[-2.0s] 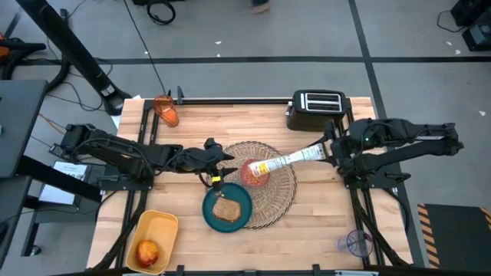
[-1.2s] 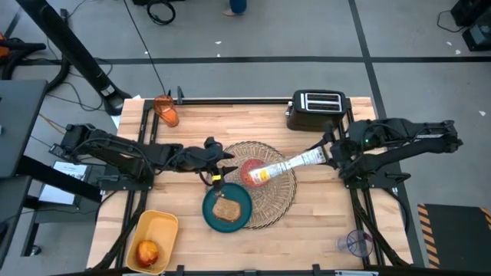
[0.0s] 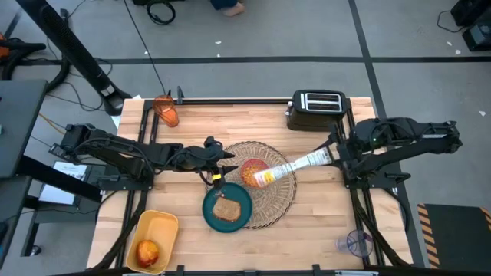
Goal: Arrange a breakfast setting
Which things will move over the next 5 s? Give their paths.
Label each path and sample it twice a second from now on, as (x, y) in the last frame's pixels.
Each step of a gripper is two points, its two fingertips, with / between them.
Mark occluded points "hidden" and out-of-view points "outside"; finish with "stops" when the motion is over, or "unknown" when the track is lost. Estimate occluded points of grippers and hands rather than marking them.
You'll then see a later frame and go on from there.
yellow cereal box: (294, 166) (292, 162) (289, 163) (286, 164) (290, 160) (289, 161) (289, 164) (295, 159) (302, 153) (301, 145) (309, 141)
robot's left gripper: (235, 156)/(238, 166) (235, 156)/(238, 166) (238, 156)/(240, 167) (236, 158)/(239, 169) (236, 157)/(239, 167) (237, 155)/(239, 165) (237, 155)/(239, 165) (238, 154)/(240, 165) (232, 150)/(234, 161) (222, 140)/(224, 153) (236, 143)/(236, 156)
robot's right gripper: (318, 165)/(313, 152) (318, 161)/(314, 148) (307, 162)/(303, 149) (310, 163)/(306, 150) (317, 163)/(313, 150) (312, 159)/(309, 146) (316, 162)/(312, 149) (320, 161)/(317, 148) (326, 155)/(325, 142) (330, 151)/(328, 137) (340, 150)/(337, 135)

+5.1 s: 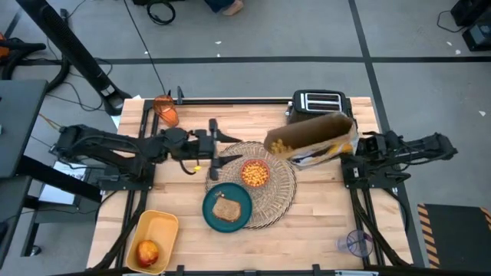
yellow cereal box: (311, 141) (294, 140) (291, 137) (289, 133) (279, 127) (270, 121) (253, 109) (243, 100) stops
robot's left gripper: (242, 141)/(243, 155) (260, 138)/(259, 157) (274, 145)/(271, 165) (273, 136)/(272, 156) (267, 127)/(267, 143) (267, 125)/(267, 130) (246, 103)/(247, 108) (239, 106)/(241, 109) (240, 108)/(242, 111) (231, 108)/(238, 117) (218, 116)/(225, 126)
robot's right gripper: (339, 153)/(336, 137) (326, 153)/(325, 138) (322, 149)/(321, 134) (319, 149)/(318, 133) (300, 145)/(301, 130) (293, 142)/(296, 123) (292, 141)/(299, 120) (284, 151)/(290, 132) (283, 154)/(289, 135) (283, 159)/(287, 139) (284, 162)/(288, 142)

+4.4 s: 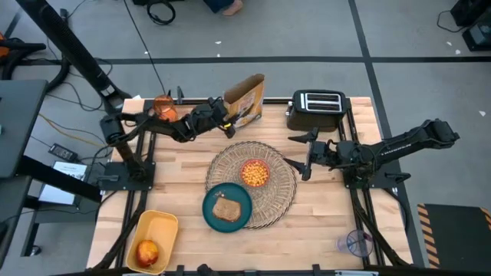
orange translucent cup: (166, 111) (166, 111) (166, 111) (166, 111) (166, 111) (165, 111) hidden hidden (199, 157) (215, 172) (227, 179)
robot's left gripper: (234, 107)/(239, 115) (222, 113)/(229, 123) (202, 120)/(211, 129) (178, 110)/(188, 116) (169, 106)/(179, 110) (168, 109)/(174, 112) (170, 117)/(171, 117) (176, 134)/(176, 134) (200, 166)/(200, 166) (210, 183)/(210, 183) (228, 189)/(228, 189)
robot's right gripper: (283, 158)/(287, 138) (284, 163)/(287, 143) (286, 168)/(288, 148) (279, 188)/(280, 168) (274, 195)/(273, 174) (274, 195)/(273, 175) (274, 195)/(273, 174) (272, 190)/(272, 170) (257, 200)/(257, 177) (236, 194)/(238, 171) (232, 194)/(233, 173)

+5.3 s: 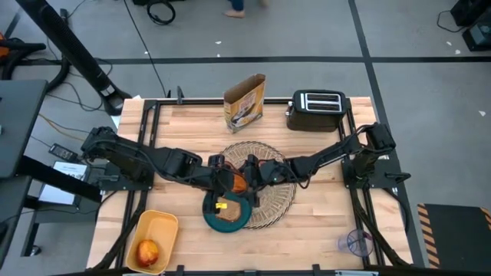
orange translucent cup: (232, 179) (236, 177) (239, 175) (262, 146) (271, 137) (272, 139) (273, 142) (273, 144) stops
robot's left gripper: (230, 189)/(230, 190) (231, 185)/(231, 186) (226, 179)/(226, 189) (212, 185)/(209, 197) (217, 183)/(215, 195) (218, 180)/(216, 192) (220, 172)/(219, 184) (221, 170)/(220, 181) (222, 169)/(222, 180) (232, 155)/(234, 164) (237, 145)/(240, 152)
robot's right gripper: (232, 193)/(232, 173) (233, 190)/(233, 173) (235, 190)/(236, 173) (255, 159)/(260, 145) (266, 149)/(271, 136) (266, 152)/(270, 139) (263, 157)/(266, 144) (264, 159)/(267, 144) (269, 164)/(272, 148) (275, 165)/(278, 149) (281, 165)/(285, 149)

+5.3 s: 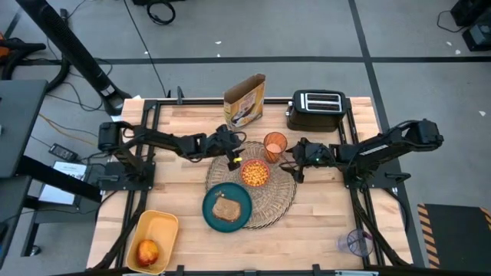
robot's left gripper: (242, 142)/(244, 149) (247, 146)/(248, 154) (246, 155)/(247, 162) (240, 155)/(242, 162) (223, 166)/(225, 174) (194, 216)/(196, 223) (171, 244)/(176, 248) (158, 254)/(169, 259) (141, 259)/(158, 265) (143, 255)/(159, 261) (138, 257)/(155, 263)

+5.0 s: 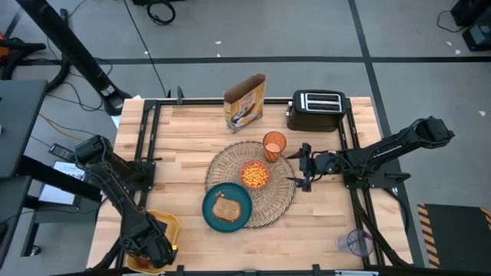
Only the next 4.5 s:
red-yellow apple: (144, 255) (150, 239) hidden hidden hidden hidden hidden hidden hidden hidden
robot's left gripper: (138, 257)/(155, 263) (144, 240)/(160, 247) (144, 236)/(161, 241) (149, 231)/(156, 246) (146, 218)/(144, 236) (155, 221)/(147, 238) (163, 221)/(154, 237) (159, 226)/(148, 242) (158, 228)/(149, 239) (159, 222)/(146, 239)
robot's right gripper: (285, 177)/(286, 159) (285, 177)/(285, 159) (285, 177)/(286, 159) (284, 175)/(286, 157) (281, 161)/(288, 144) (281, 150)/(290, 134) stops

